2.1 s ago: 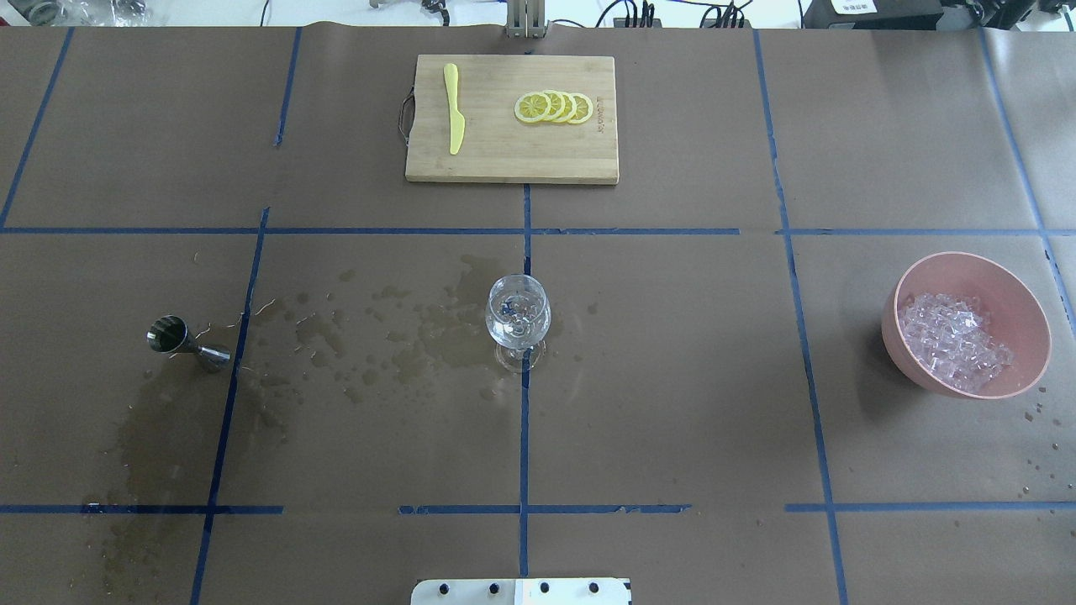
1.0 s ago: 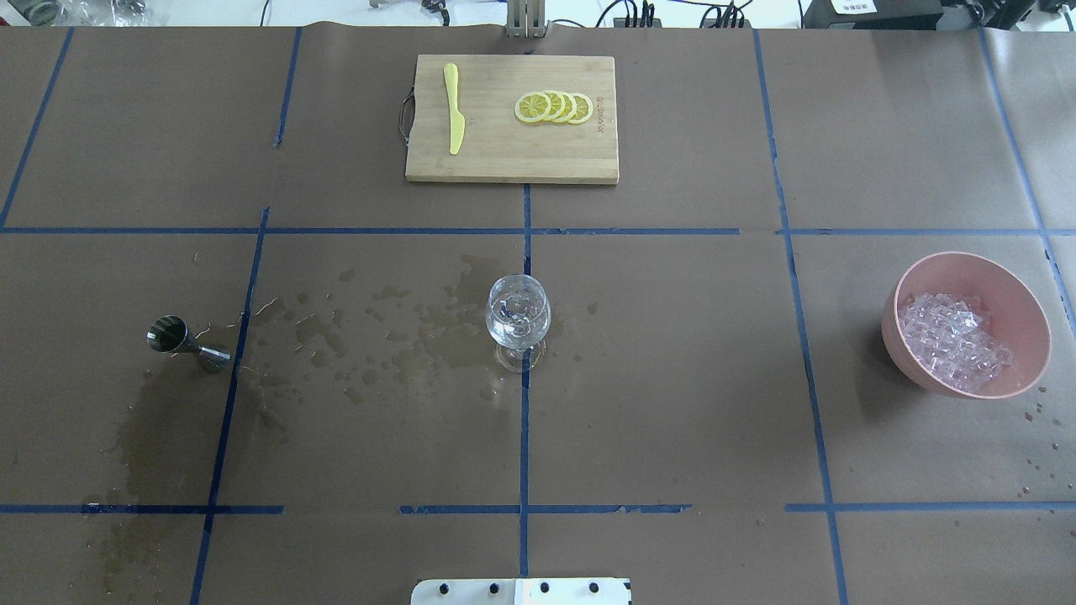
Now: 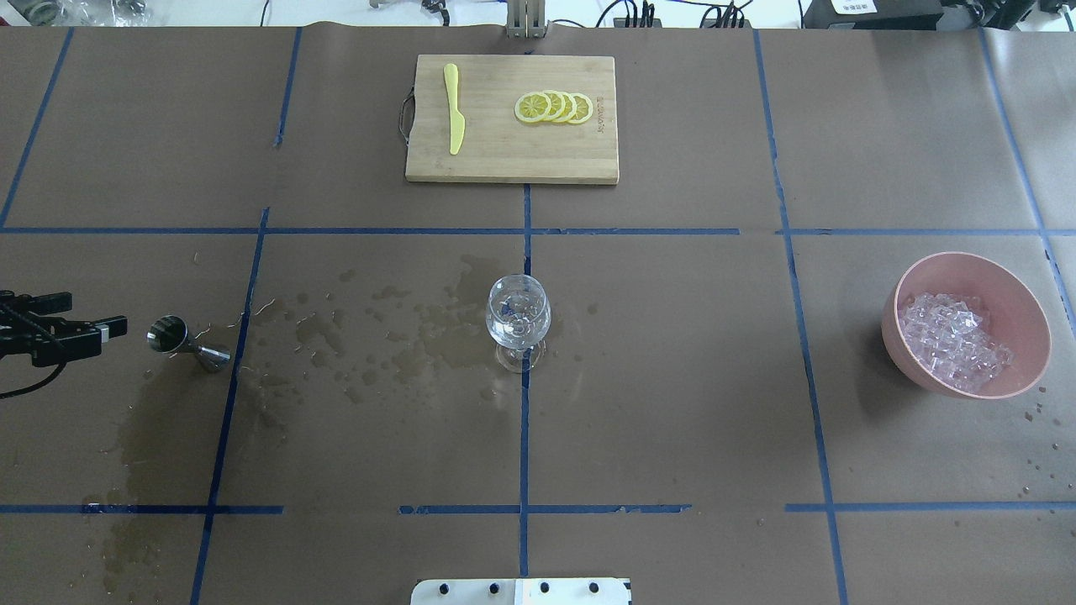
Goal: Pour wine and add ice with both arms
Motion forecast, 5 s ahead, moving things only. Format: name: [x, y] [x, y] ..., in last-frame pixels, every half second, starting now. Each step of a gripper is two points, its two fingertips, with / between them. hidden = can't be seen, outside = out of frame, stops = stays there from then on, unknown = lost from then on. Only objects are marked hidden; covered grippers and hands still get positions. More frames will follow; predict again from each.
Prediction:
steel jigger: [187, 343] [187, 343] [187, 343] [187, 343] [187, 343] [187, 343] [187, 342] [188, 341] [190, 337] [208, 326] [253, 310]
robot's left gripper: [73, 300]/[125, 324] [119, 335]/[178, 358] [128, 353]/[187, 373] [151, 349]/[210, 366] [155, 341]/[211, 356] [170, 338]/[221, 351] [176, 338]/[221, 349] [190, 338]/[211, 344] [197, 335]/[211, 338] [210, 323]/[225, 329] [276, 307]/[291, 313]

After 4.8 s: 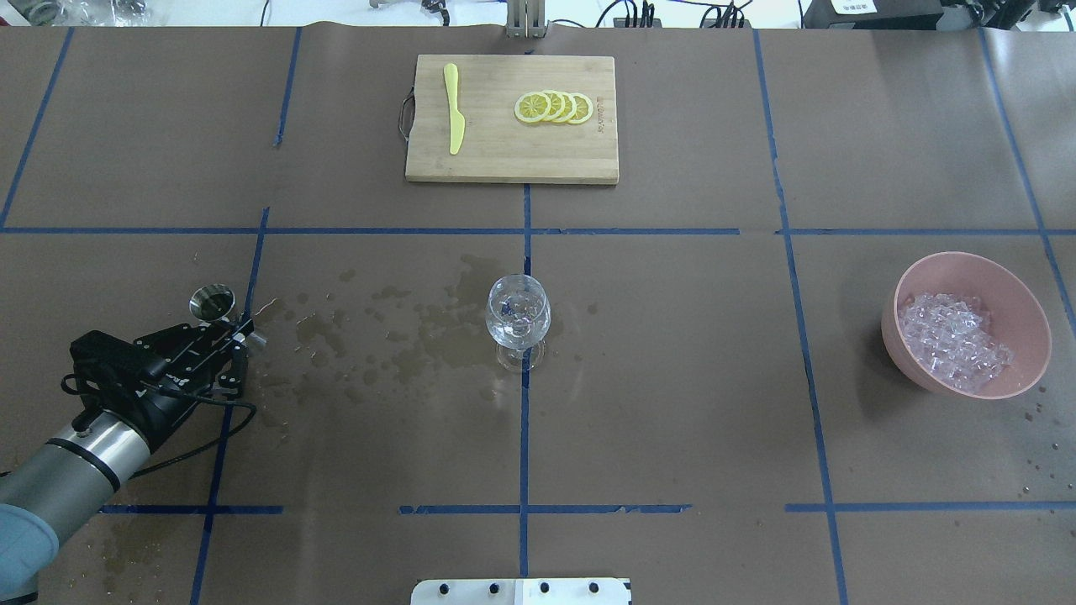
steel jigger: [225, 318] [299, 298] [372, 279] [424, 272] [450, 267] stops
robot's left gripper: [244, 314]/[258, 320] [326, 293]/[341, 300] [391, 277]/[407, 284] [420, 271]/[436, 280] [440, 268]/[454, 278] [436, 268]/[447, 280] [447, 263]/[456, 277] stops

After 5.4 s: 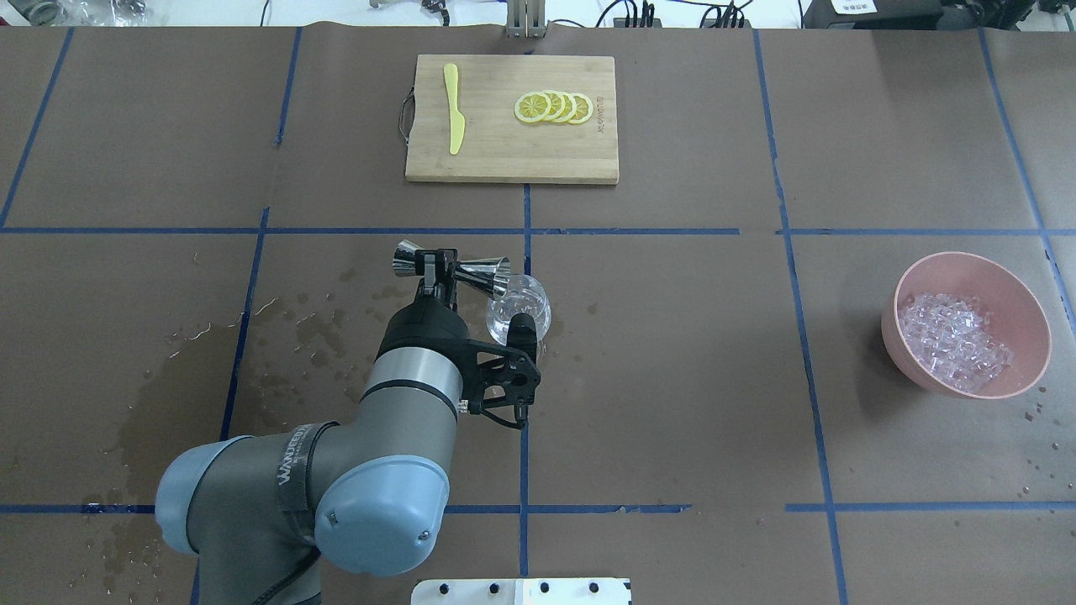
steel jigger: [456, 269] [415, 266] [331, 282] [207, 306] [128, 313] [143, 336] [175, 357] [176, 359] [147, 337] [118, 315] [130, 323]
robot's left gripper: [447, 254]/[448, 270] [406, 251]/[411, 267] [326, 264]/[334, 279] [203, 289]/[215, 302] [112, 289]/[126, 300] [139, 323]/[153, 333] [191, 368]/[203, 377] [185, 362]/[196, 371] [142, 318]/[154, 325] [127, 310]/[140, 316] [148, 320]/[161, 325]

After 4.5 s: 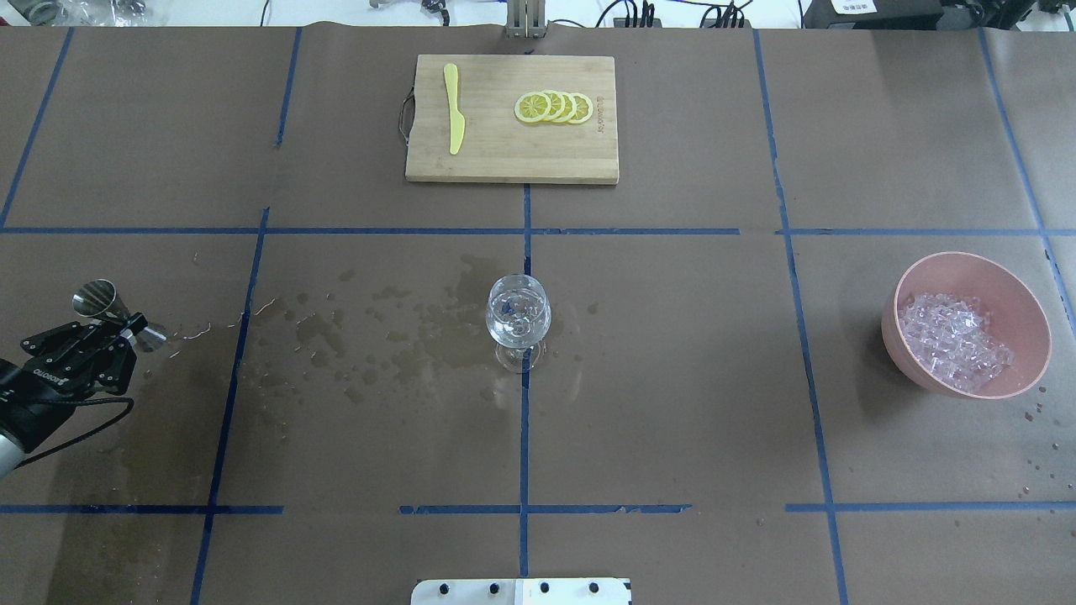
steel jigger: [116, 314] [131, 323] [146, 333] [156, 339] [155, 346] stops
robot's left gripper: [128, 311]/[142, 316] [149, 320]/[162, 326] [160, 332]/[173, 338] [165, 338]/[178, 344] [164, 338]/[185, 348] [153, 343]/[202, 369] [121, 368]/[170, 400] [55, 408]/[100, 447] outside outside outside
robot's right gripper: outside outside outside outside outside outside outside outside [1056, 276]/outside [978, 325]/[1030, 317] [954, 325]/[1009, 326]

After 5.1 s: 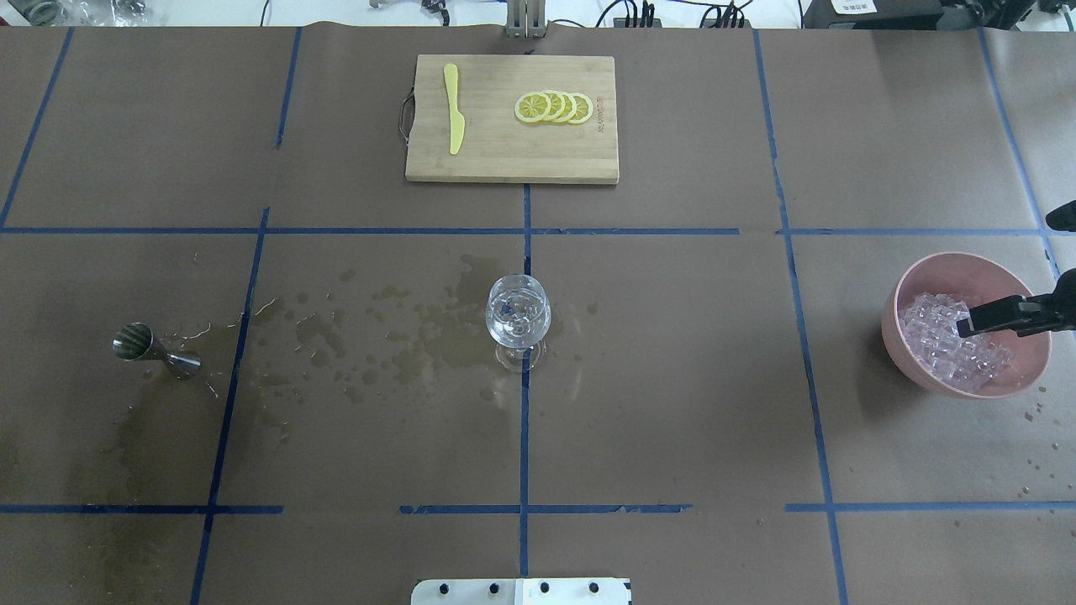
clear ice cube: [950, 323] [950, 323] [950, 323] [948, 321] [881, 280] [699, 279] [580, 298] [528, 299] [520, 306] stops
robot's right gripper: [952, 322]/[1005, 323] [939, 313]/[989, 315] [941, 321]/[974, 322] [942, 321]/[955, 322] [892, 272]/[907, 274] [687, 268]/[703, 275] [540, 290]/[557, 297] [512, 290]/[530, 298] [509, 291]/[529, 299] [500, 284]/[541, 302] [626, 251]/[695, 283]

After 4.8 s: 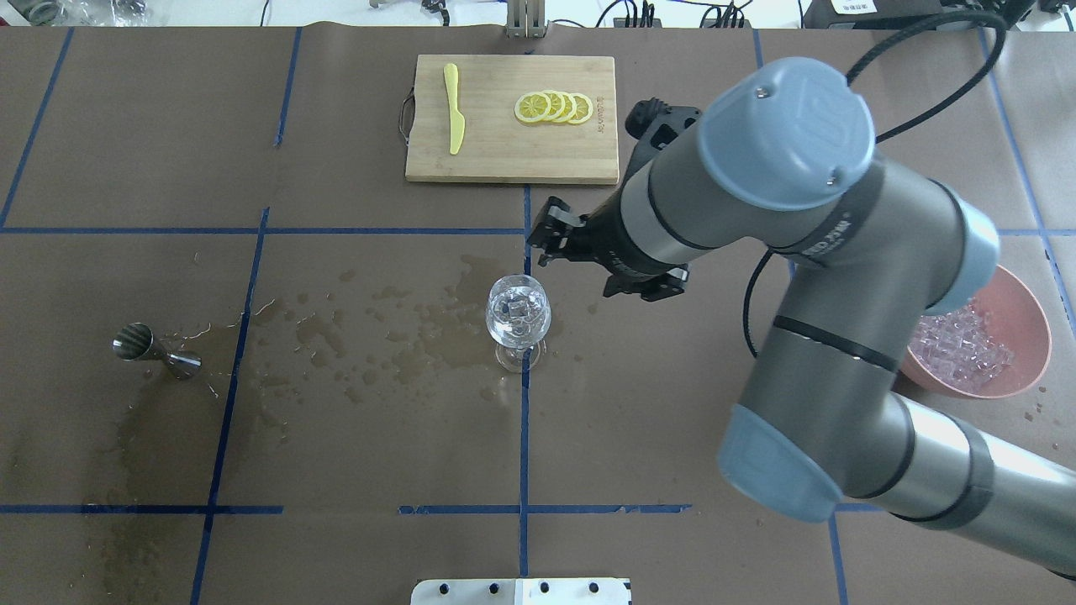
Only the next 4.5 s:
robot's right gripper: [549, 262]/[602, 287] [776, 235]/[849, 257] [1012, 215]/outside outside outside outside outside outside outside outside

